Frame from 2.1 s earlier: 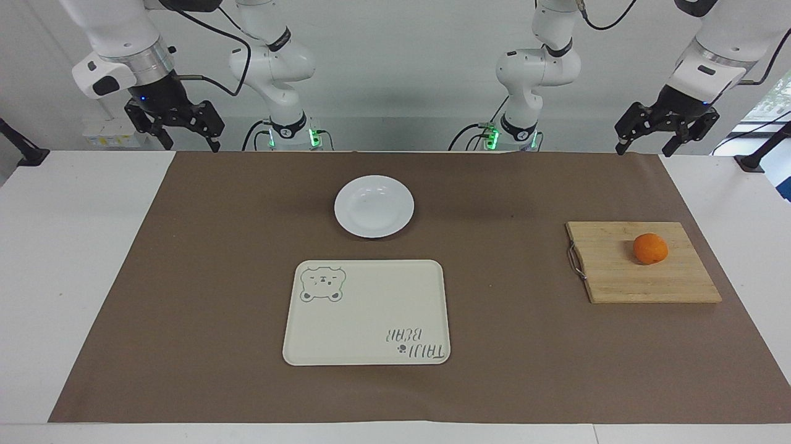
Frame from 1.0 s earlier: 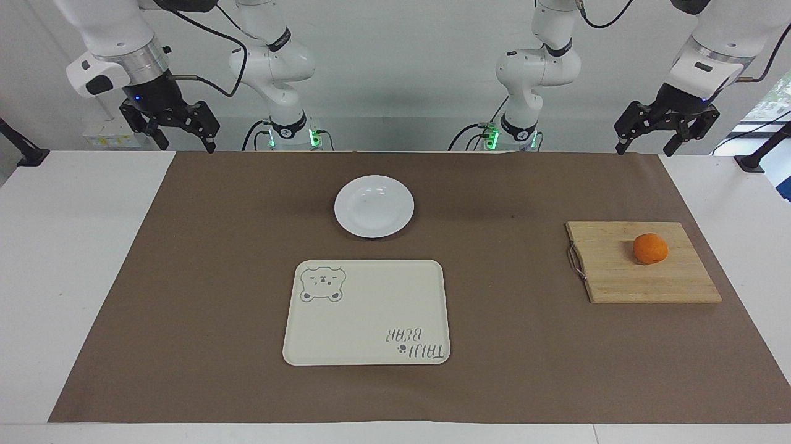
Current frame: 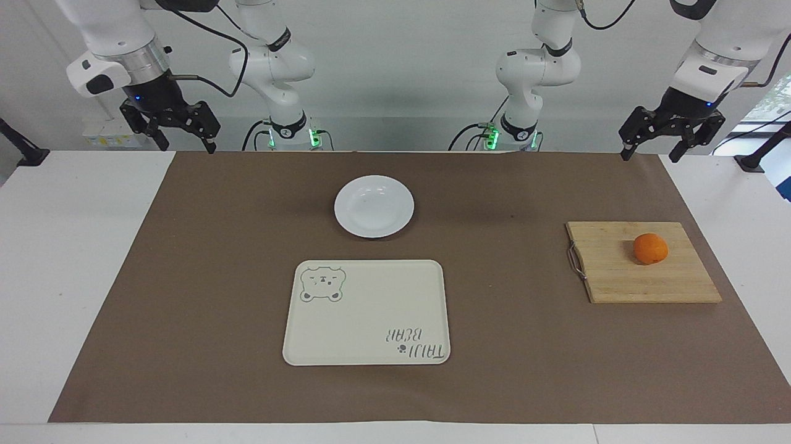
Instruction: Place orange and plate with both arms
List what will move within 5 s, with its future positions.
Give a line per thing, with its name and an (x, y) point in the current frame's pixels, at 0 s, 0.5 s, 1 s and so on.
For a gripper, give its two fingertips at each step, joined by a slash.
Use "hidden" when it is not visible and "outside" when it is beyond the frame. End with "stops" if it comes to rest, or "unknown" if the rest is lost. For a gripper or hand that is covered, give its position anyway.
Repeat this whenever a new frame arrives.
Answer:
orange: (650, 248) (650, 248) (650, 248) (650, 248) (650, 248) (650, 248) (650, 248) (650, 248) (653, 252) (637, 260) (557, 261)
robot's left gripper: (627, 157)/(672, 159) (634, 157)/(679, 158) (636, 157)/(681, 159) (656, 169)/(702, 172) (649, 193)/(692, 199) (646, 213)/(686, 221) (646, 235)/(684, 244) (642, 242)/(677, 250) (638, 249)/(667, 254) (634, 259)/(665, 265) (544, 263)/(574, 272)

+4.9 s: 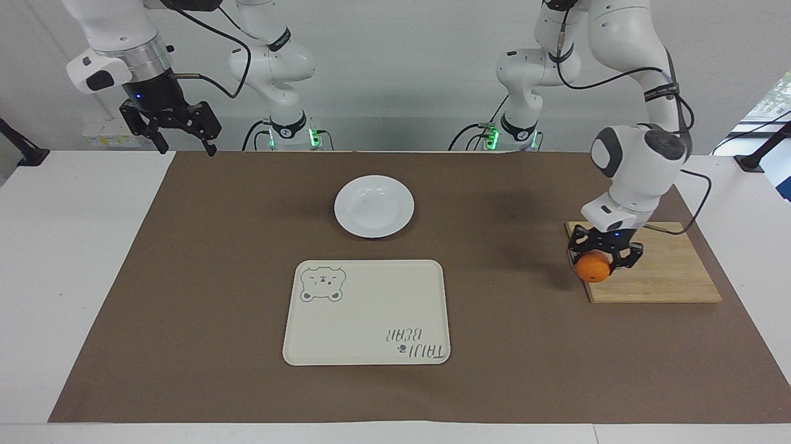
orange: (592, 266) (478, 248) (408, 216) (375, 195) (369, 209) (365, 213) stops
robot's left gripper: (579, 263)/(609, 273) (462, 246)/(489, 255) (393, 212)/(418, 221) (361, 190)/(384, 201) (354, 187)/(384, 201) (389, 192)/(421, 203) (502, 213)/(540, 219) (569, 200)/(611, 204) (617, 168)/(663, 172) (624, 165)/(671, 169) (618, 161)/(663, 164)
robot's right gripper: (166, 150)/(211, 153) (166, 150)/(211, 153) (167, 151)/(211, 153) (167, 152)/(211, 154) (167, 152)/(211, 154) (169, 153)/(213, 155) (198, 166)/(239, 161) (254, 198)/(289, 189) (292, 211)/(320, 198) (316, 211)/(341, 199) (328, 212)/(351, 200)

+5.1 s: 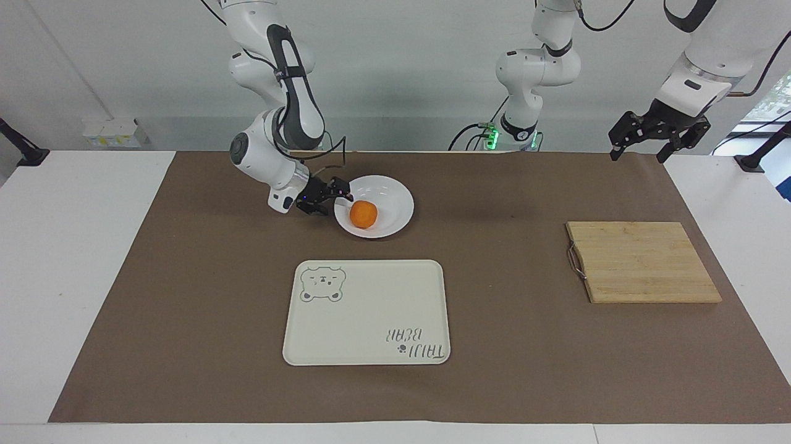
orange: (362, 215) (362, 215) (369, 211) (398, 209) (397, 190) (394, 206) (393, 248) (392, 284) (391, 297) (389, 292) (387, 291)
white plate: (374, 206) (374, 206) (376, 206) (380, 205) (383, 205) (378, 222) (377, 266) (374, 303) stops
robot's right gripper: (328, 212)/(351, 200) (334, 211)/(349, 203) (342, 207)/(346, 205) (347, 205)/(349, 204) (350, 204)/(351, 203) (342, 221)/(344, 220) (337, 259)/(339, 258) (336, 292)/(337, 291) (336, 303)/(337, 303) (337, 298)/(339, 297) (331, 297)/(341, 295)

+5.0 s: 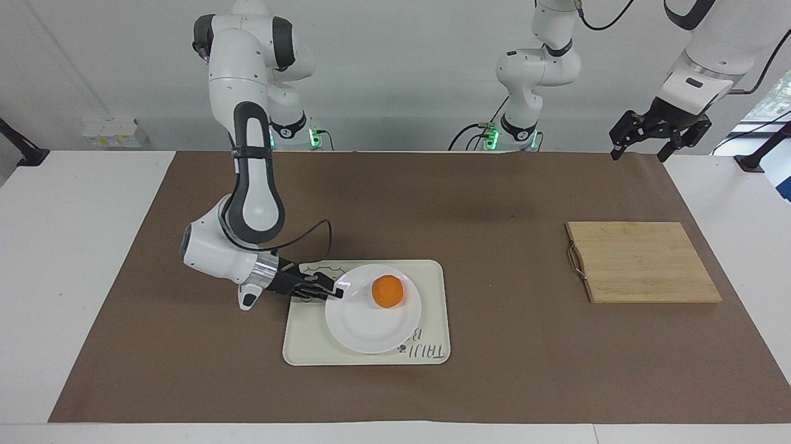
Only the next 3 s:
robot's right gripper: (331, 297)/(341, 295) (293, 290)/(321, 286) (236, 258)/(273, 255) (190, 215)/(229, 217) (166, 183)/(207, 186) (156, 148)/(201, 150) (163, 147)/(208, 149)

